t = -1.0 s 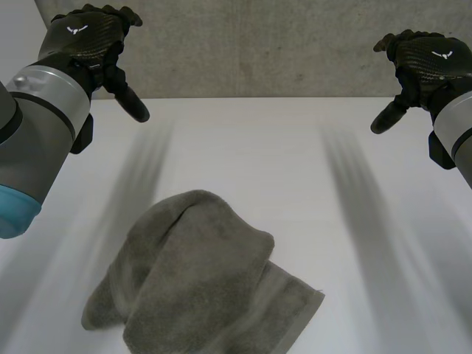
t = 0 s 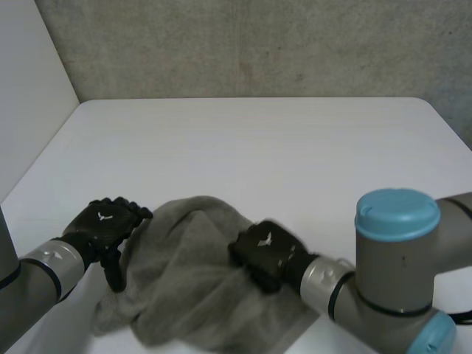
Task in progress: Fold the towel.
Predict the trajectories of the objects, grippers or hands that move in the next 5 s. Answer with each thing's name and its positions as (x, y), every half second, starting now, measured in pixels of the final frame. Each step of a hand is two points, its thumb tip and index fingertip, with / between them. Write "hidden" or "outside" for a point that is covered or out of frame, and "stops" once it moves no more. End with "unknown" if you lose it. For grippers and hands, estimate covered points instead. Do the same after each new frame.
gray towel: (204, 284) (284, 215) (284, 216) (285, 206) (271, 192) (261, 216) (258, 215) stops
left robot hand: (119, 288)/(150, 215) (151, 255)/(181, 182) (206, 285)/(241, 209) (204, 262)/(226, 218) (145, 183)/(155, 145) (148, 204)/(159, 151) (157, 218)/(171, 170) (167, 233)/(183, 189) (173, 243)/(191, 202) (174, 258)/(197, 198) (207, 243)/(227, 197)
right robot hand: (264, 285)/(234, 258) (367, 184)/(355, 130) (323, 269)/(288, 199) (319, 244)/(297, 205) (387, 164)/(373, 129) (370, 196)/(353, 147) (360, 213)/(341, 168) (350, 229)/(329, 190) (361, 228)/(342, 194) (384, 218)/(367, 184) (387, 219)/(370, 184)

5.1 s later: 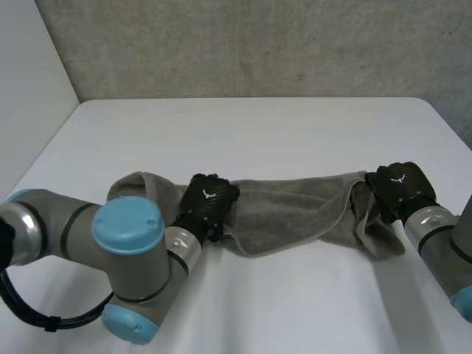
gray towel: (255, 213) (248, 196) (237, 149) (237, 129) (232, 176) (236, 186) (238, 185) (239, 182) (240, 180) (245, 158) (249, 106)
left robot hand: (215, 238)/(235, 198) (179, 200)/(196, 162) (131, 103)/(138, 72) (137, 97)/(139, 66) (135, 213)/(152, 175) (135, 228)/(152, 196) (135, 220)/(150, 191) (136, 219)/(150, 191) (133, 224)/(143, 199) (126, 226)/(133, 201) outside
right robot hand: (386, 220)/(369, 184) (402, 180)/(387, 153) (414, 92)/(398, 73) (396, 84)/(379, 60) (370, 202)/(348, 182) (368, 243)/(340, 196) (366, 244)/(343, 205) (368, 234)/(353, 209) (388, 215)/(377, 194) (408, 204)/(398, 184) outside

